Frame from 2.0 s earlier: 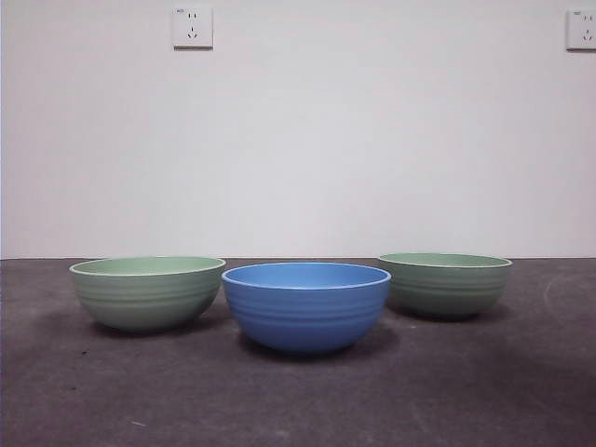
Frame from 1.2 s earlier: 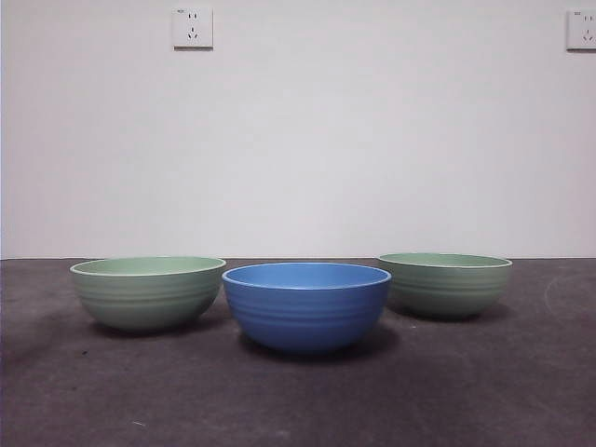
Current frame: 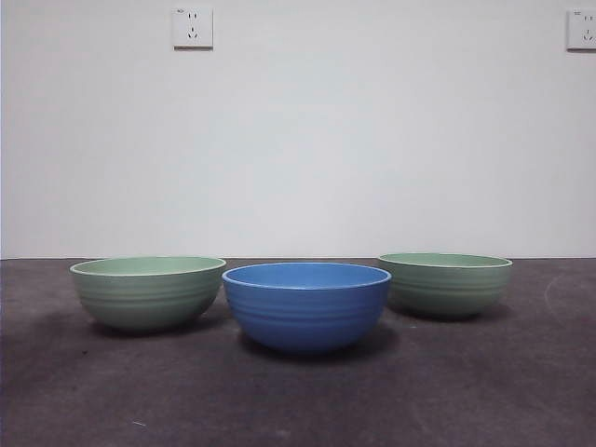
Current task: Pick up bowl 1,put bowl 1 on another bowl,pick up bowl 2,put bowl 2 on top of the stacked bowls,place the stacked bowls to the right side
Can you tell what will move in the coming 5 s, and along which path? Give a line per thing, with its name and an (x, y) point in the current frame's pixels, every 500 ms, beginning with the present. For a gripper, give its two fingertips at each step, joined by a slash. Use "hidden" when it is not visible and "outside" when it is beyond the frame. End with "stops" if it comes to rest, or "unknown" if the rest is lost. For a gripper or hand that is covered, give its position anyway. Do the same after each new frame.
green ribbed bowl: (445, 286) (445, 286) (445, 286) (445, 286) (445, 286) (441, 266) (327, 201) (316, 276) (302, 288) stops
left gripper: outside outside outside outside outside outside outside outside (0, 97)/(15, 61) (23, 230)/(97, 205) (53, 287)/(116, 284)
right gripper: outside (573, 33)/(594, 69) (514, 122)/(587, 153) (477, 211)/(561, 239) (480, 275)/(515, 284) (490, 262)/(503, 266) (380, 193)/(395, 197) (371, 263)/(384, 263) (339, 219)/(388, 228) (388, 19)/(438, 47) outside

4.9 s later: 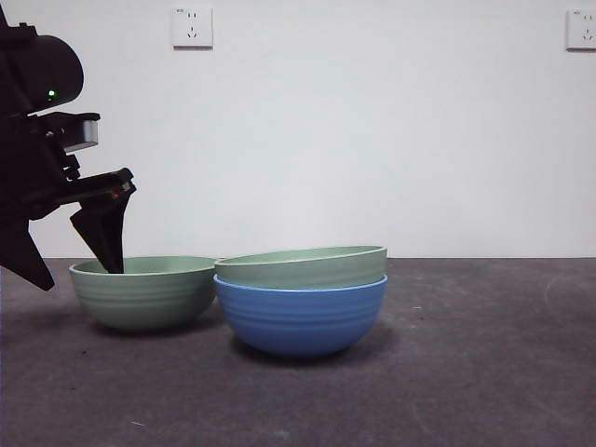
green ribbed bowl: (302, 288) (302, 288) (302, 288) (302, 288) (302, 288) (302, 288) (302, 288) (300, 283) (311, 258) (443, 232) (477, 264)
green ribbed bowl: (146, 294) (140, 288) (205, 147) (302, 227) (302, 255) (302, 262) (302, 262) (300, 261) (311, 237) (443, 214) (477, 248)
blue ribbed bowl: (302, 312) (302, 312) (302, 312) (302, 312) (302, 312) (302, 312) (302, 312) (299, 310) (311, 286) (442, 257) (477, 287)
left gripper: (49, 288)/(120, 284) (78, 281)/(90, 281) (140, 141)/(153, 138) (238, 222)/(251, 222) (223, 237)/(267, 230) (193, 111)/(253, 98) outside outside outside outside outside
right gripper: outside outside outside outside outside outside (328, 241)/(413, 273) (352, 266)/(386, 293) (366, 242)/(399, 256) (487, 224)/(514, 233) (521, 257)/(550, 268)

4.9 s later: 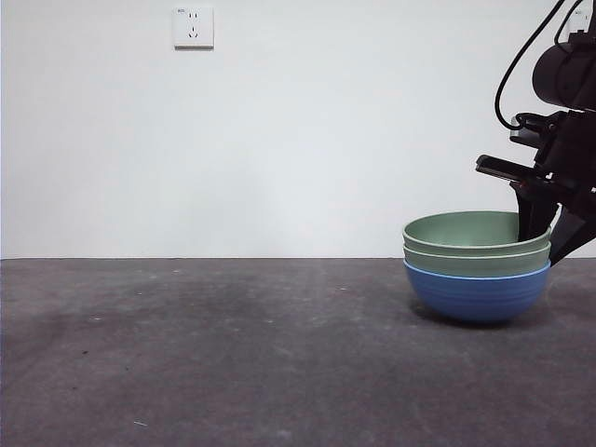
right gripper: (522, 257)/(549, 266) (511, 255)/(553, 280) (547, 149)/(583, 176) outside outside outside outside outside outside outside outside

